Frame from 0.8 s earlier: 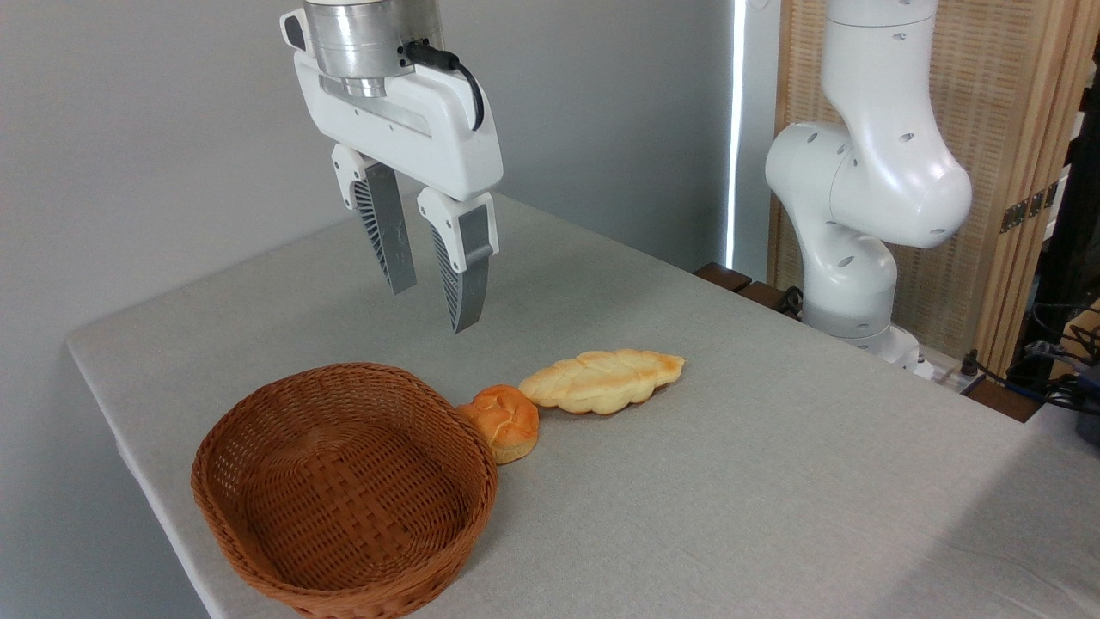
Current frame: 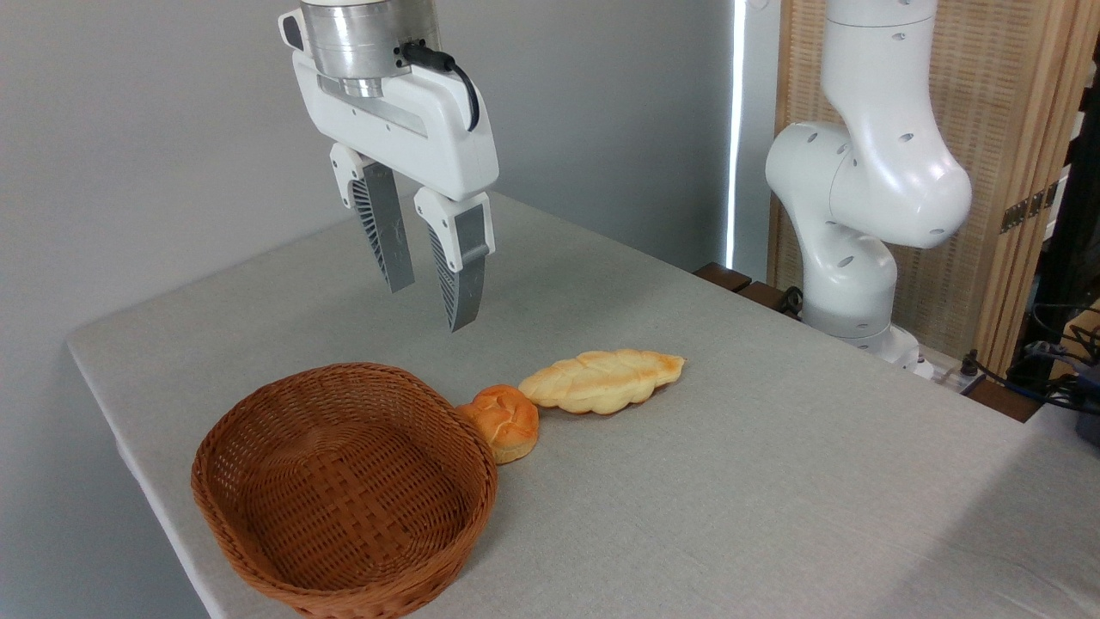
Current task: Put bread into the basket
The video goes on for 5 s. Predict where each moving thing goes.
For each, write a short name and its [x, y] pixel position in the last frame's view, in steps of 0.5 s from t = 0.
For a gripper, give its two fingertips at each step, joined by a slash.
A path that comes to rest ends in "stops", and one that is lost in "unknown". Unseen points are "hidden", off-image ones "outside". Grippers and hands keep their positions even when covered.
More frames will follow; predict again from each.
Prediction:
long pale ridged bread: [602, 380] [602, 380] [602, 380] [602, 380] [602, 380] [602, 380] [602, 380] [602, 380] [599, 375] [588, 362] [577, 348]
white gripper with grey fingers: [462, 325]/[402, 287] [464, 329]/[408, 290] [502, 336]/[455, 292] [548, 360]/[513, 309] [576, 394]/[550, 337] [582, 402]/[558, 346] [587, 411]/[566, 356] [596, 419]/[577, 366] [598, 415]/[580, 368] [585, 396]/[569, 355] [572, 376]/[558, 343]

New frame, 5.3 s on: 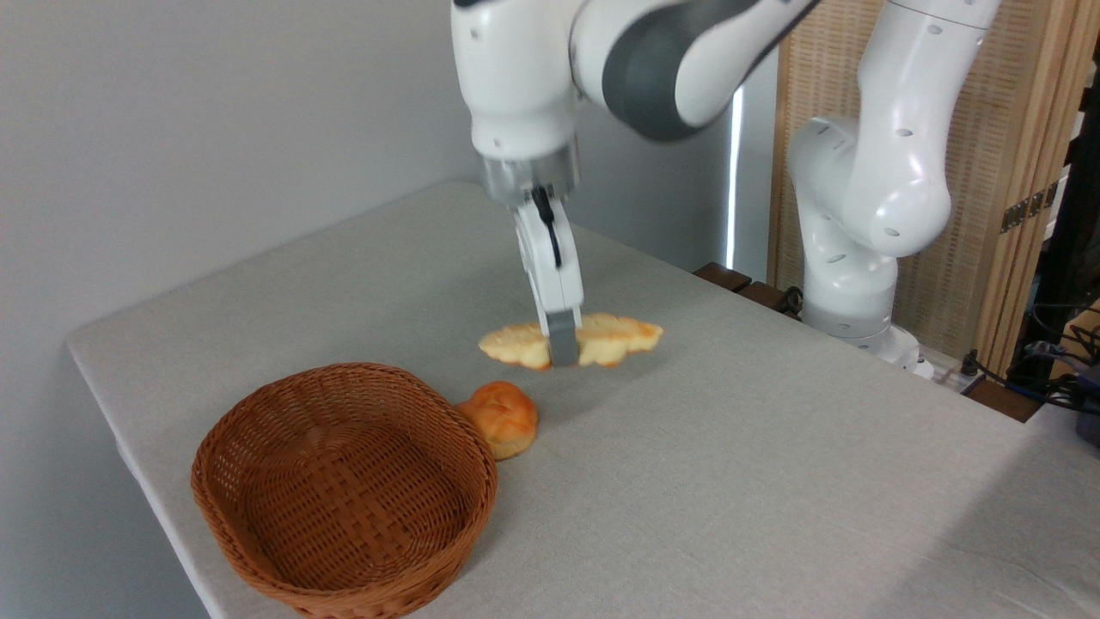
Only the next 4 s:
long pale ridged bread: [571, 340] [442, 322] [329, 353] [296, 387] [292, 392] [291, 392] [302, 464] stops
white gripper with grey fingers: [564, 365]/[552, 335] [440, 347]/[424, 318] [333, 379]/[313, 346] [301, 411]/[279, 376] [298, 418]/[274, 380] [302, 428]/[266, 370] [292, 428]/[253, 370] [311, 414]/[263, 363] [357, 363]/[311, 320]

